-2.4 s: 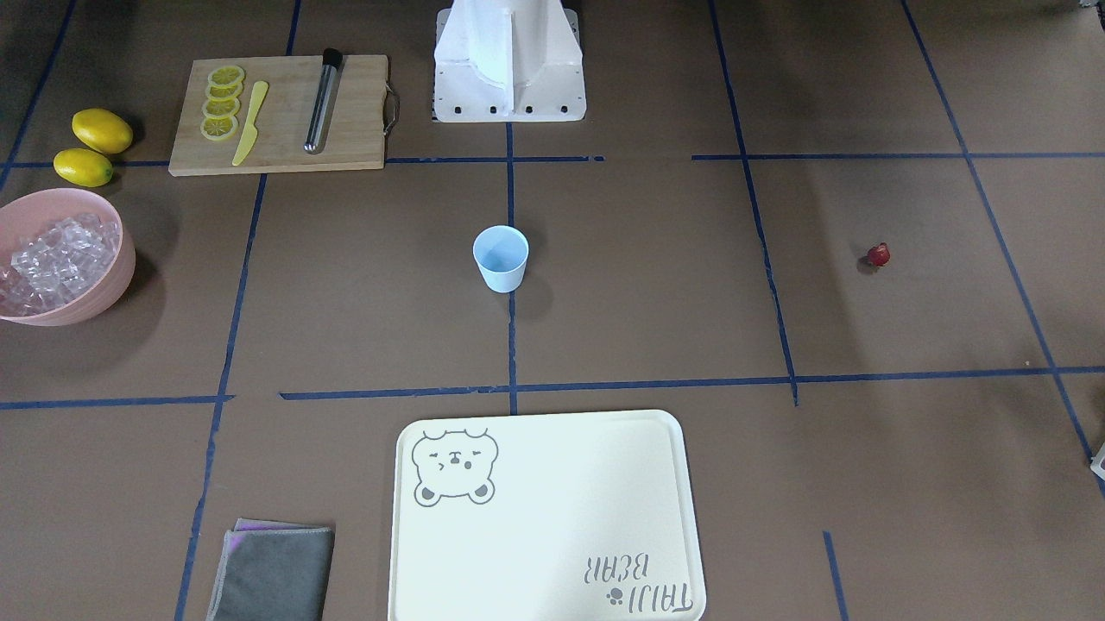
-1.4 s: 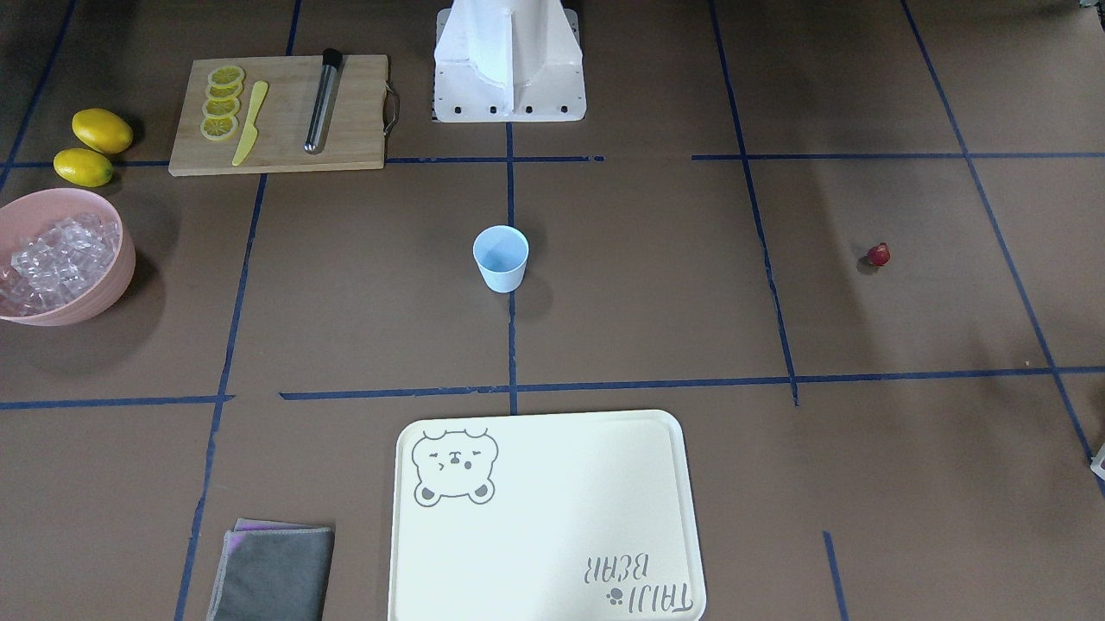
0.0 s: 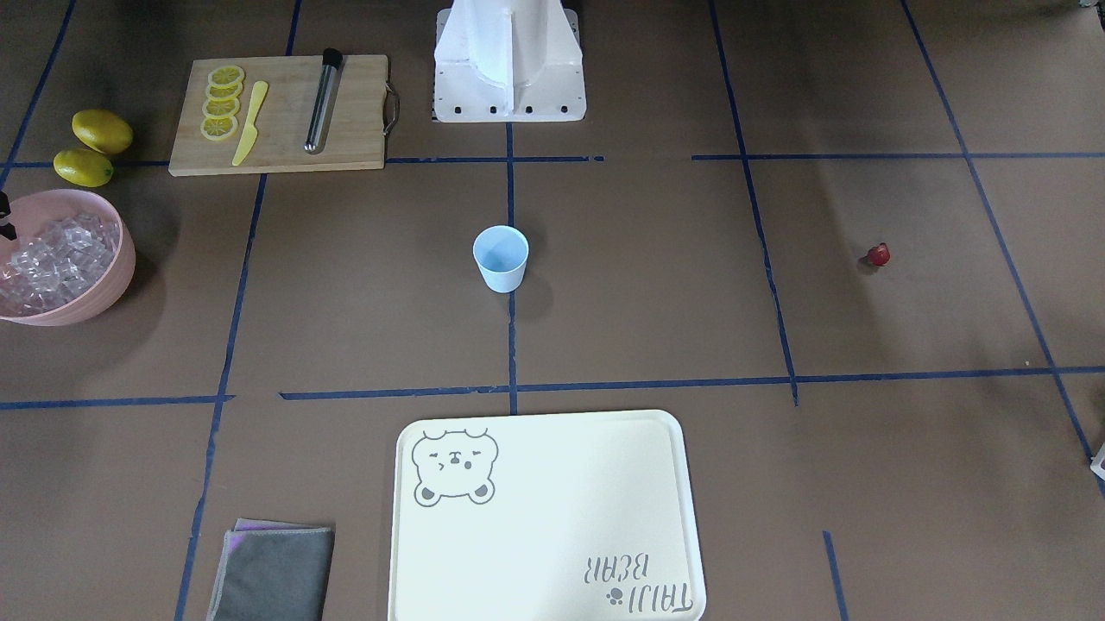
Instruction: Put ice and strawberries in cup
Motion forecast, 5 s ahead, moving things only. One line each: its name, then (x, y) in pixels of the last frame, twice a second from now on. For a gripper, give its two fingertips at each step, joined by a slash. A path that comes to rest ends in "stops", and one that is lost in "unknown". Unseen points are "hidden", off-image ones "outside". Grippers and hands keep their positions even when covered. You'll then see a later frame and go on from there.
clear ice cube: (17, 259) (17, 259) (17, 259) (17, 258) (16, 256) (16, 254) (82, 249) (225, 239) (369, 228) (463, 226) (485, 236)
left gripper: (16, 238)/(0, 252) (27, 241)/(0, 257) (38, 245)/(0, 262) (41, 248)/(1, 264) (37, 249)/(3, 263) (33, 251)/(4, 262) (96, 247)/(71, 256) (239, 238)/(215, 243) (382, 228)/(359, 230) (475, 226)/(453, 226) (495, 236)/(475, 234)

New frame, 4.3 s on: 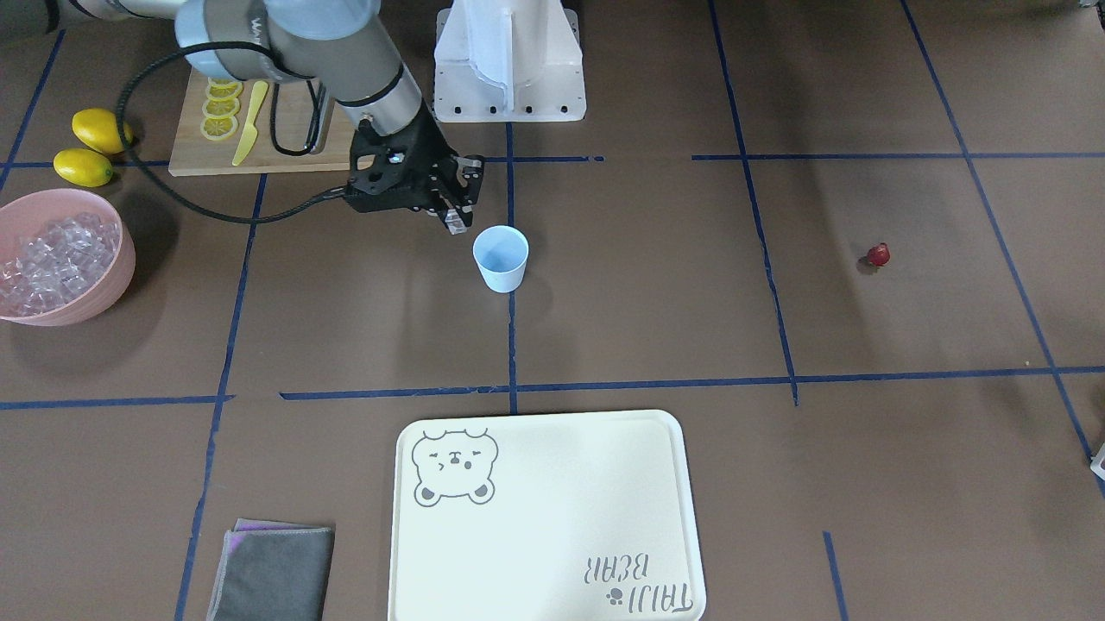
clear ice cube: (454, 223) (476, 232) (492, 243) (497, 257) stops
left gripper: (466, 223)/(444, 223) (487, 232)/(466, 231) (498, 239)/(473, 238) (490, 242)/(451, 243) (359, 237)/(312, 242) (210, 226)/(158, 236) (92, 213)/(34, 230) (75, 227)/(16, 242) (79, 236)/(22, 252) (86, 236)/(30, 251) (93, 235)/(38, 251)

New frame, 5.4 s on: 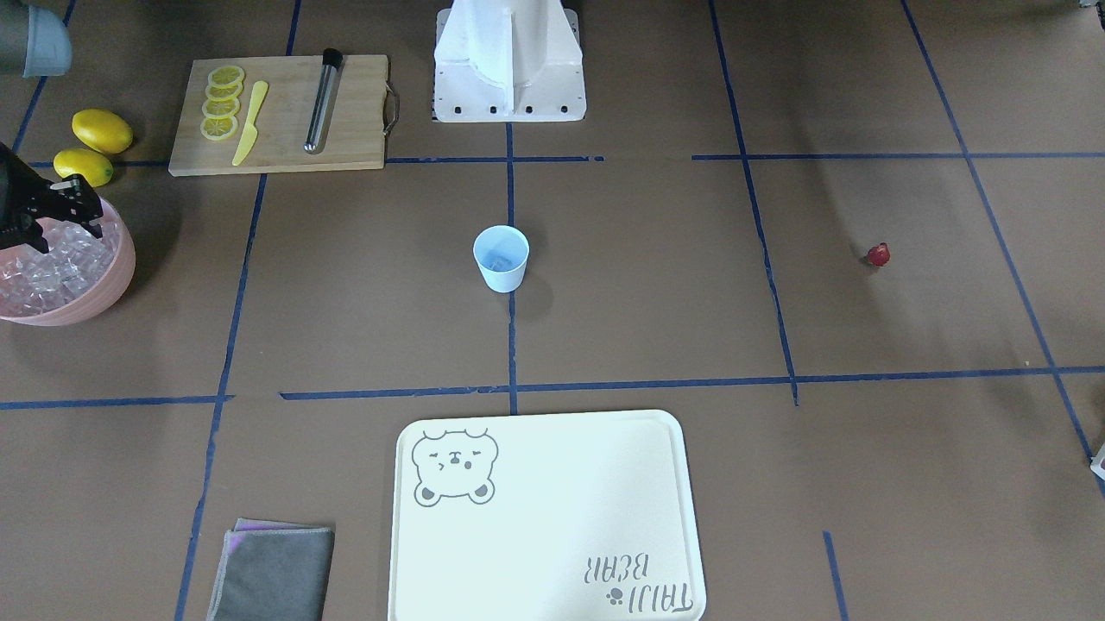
clear ice cube: (74, 238) (74, 238) (77, 235) (85, 227) (150, 222) (302, 220) (453, 218) (478, 231) (489, 246) (501, 262) (502, 264)
left gripper: (98, 235)/(45, 250) (97, 236)/(51, 249) (98, 233)/(59, 244) (101, 224)/(71, 233) (163, 218)/(138, 224) (314, 216)/(291, 220) (464, 214)/(443, 216) (490, 218)/(462, 220) (503, 224)/(467, 225) (516, 229)/(472, 230) (413, 244)/(366, 249)

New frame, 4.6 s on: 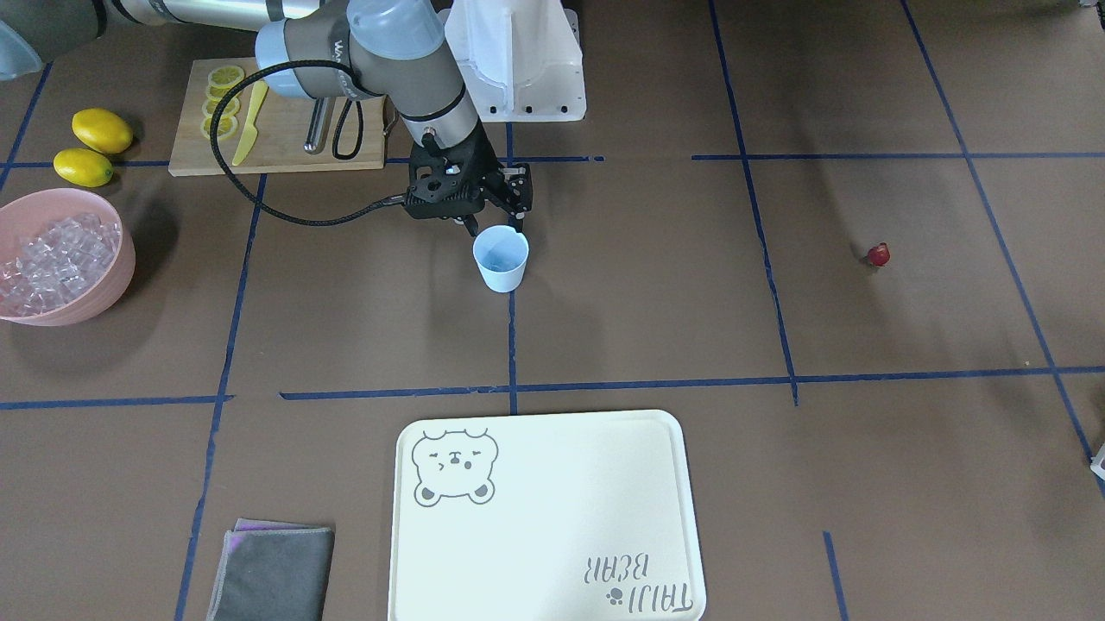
clear ice cube: (64, 273) (64, 273) (64, 273) (64, 273) (64, 273) (64, 273) (64, 273) (64, 273) (81, 268) (153, 248) (226, 230)
left gripper: (518, 229)/(473, 231) (396, 246)/(348, 252) (272, 262)/(221, 271) (116, 259)/(56, 281) (85, 260)/(25, 287) (84, 260)/(25, 287) (87, 259)/(29, 287) (83, 263)/(40, 283) (94, 264)/(69, 274) (167, 245)/(141, 252) (242, 226)/(214, 231)

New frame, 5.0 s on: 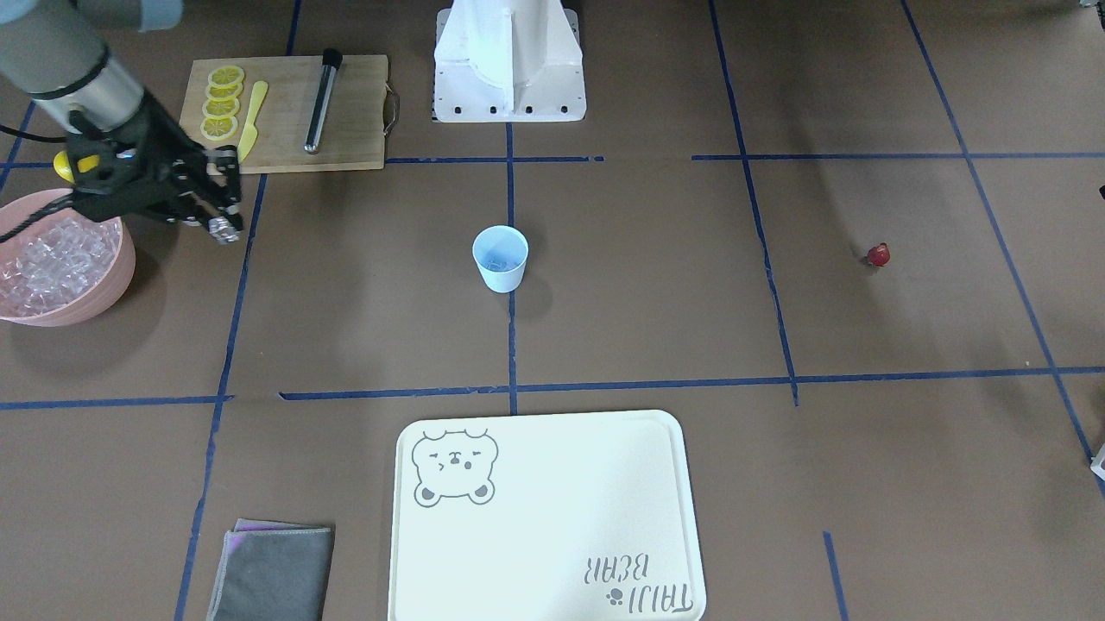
clear ice cube: (223, 229) (356, 236) (482, 242) (488, 249) (495, 255) (501, 262) stops
red strawberry: (877, 255) (877, 255) (877, 255) (877, 255) (877, 255) (877, 255) (877, 255) (877, 255) (879, 256) (883, 257) (820, 237)
left gripper: (238, 226)/(211, 231) (369, 232)/(346, 236) (489, 238)/(469, 241) (437, 234)/(397, 241) (386, 230)/(326, 240) (333, 226)/(254, 240) (213, 230)/(152, 246) (93, 234)/(49, 252) (33, 236)/(0, 255) (30, 235)/(0, 254) (19, 232)/(0, 251)
right gripper: outside outside outside outside outside (965, 243)/(1020, 245) (924, 249)/(975, 248) (884, 254)/(930, 252) (867, 258)/(904, 255) (871, 260)/(897, 257) (807, 241)/(833, 237)

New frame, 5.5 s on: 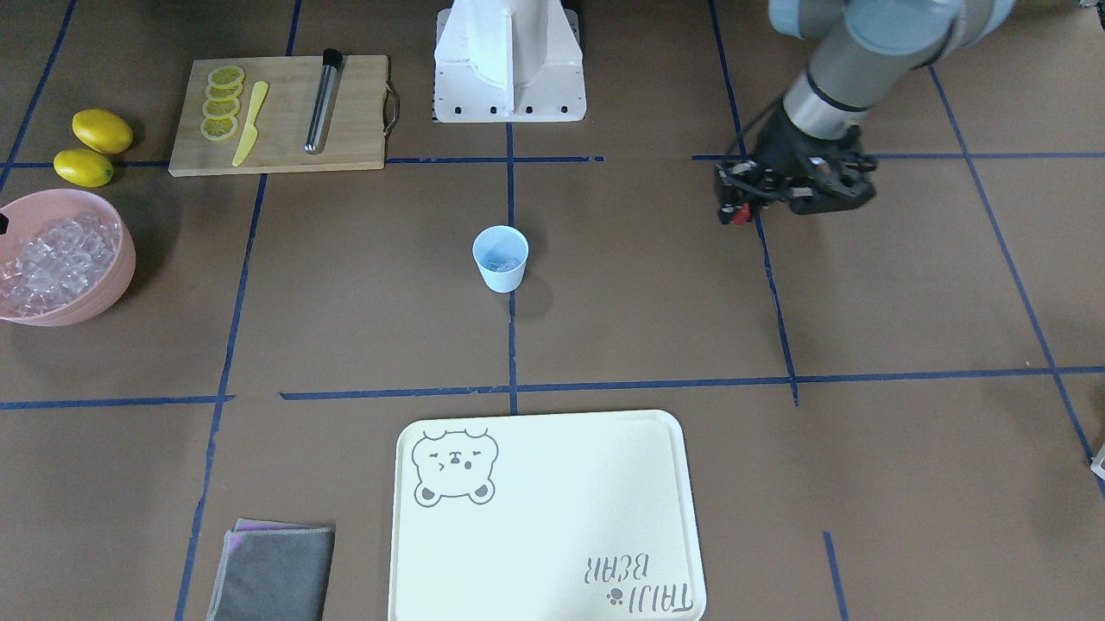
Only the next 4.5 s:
red strawberry: (739, 212) (661, 227) (584, 242) (506, 256) (500, 258) stops
right gripper: (725, 217)/(753, 212) (646, 227)/(676, 224) (566, 237)/(599, 235) (487, 246)/(522, 246) (632, 230)/(680, 234) (788, 212)/(849, 221) (872, 202)/(941, 214) outside outside outside

